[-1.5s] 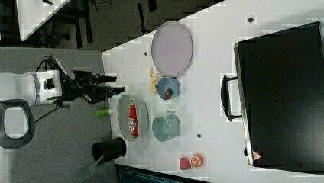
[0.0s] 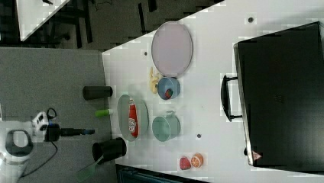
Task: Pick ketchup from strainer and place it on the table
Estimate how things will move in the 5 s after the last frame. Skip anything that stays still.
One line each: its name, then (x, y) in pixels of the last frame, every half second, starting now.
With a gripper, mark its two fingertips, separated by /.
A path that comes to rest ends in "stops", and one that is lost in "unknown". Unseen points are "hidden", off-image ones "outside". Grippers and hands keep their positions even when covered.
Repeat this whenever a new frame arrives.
red ketchup bottle: (133, 119) (133, 119) (133, 119) (133, 119) (132, 118) (130, 114) (124, 96) (119, 79) (125, 65) (189, 71) (197, 79)
black robot gripper: (95, 132)/(86, 131) (113, 134)/(104, 134) (128, 133)/(119, 132) (136, 132)/(127, 131) (137, 131)/(128, 130) (137, 127)/(128, 126) (132, 112)/(122, 110) (127, 96)/(117, 95) (133, 85)/(122, 83) (194, 94)/(182, 92) (200, 101)/(187, 98)

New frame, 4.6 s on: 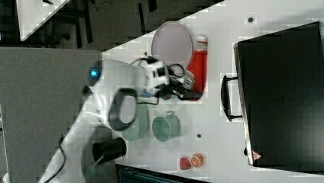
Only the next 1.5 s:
red ketchup bottle: (196, 71) (197, 80) (198, 86) (199, 88)
black robot gripper: (201, 96)/(189, 93) (200, 102)/(187, 99) (193, 101)/(180, 98) (180, 89)/(167, 88)

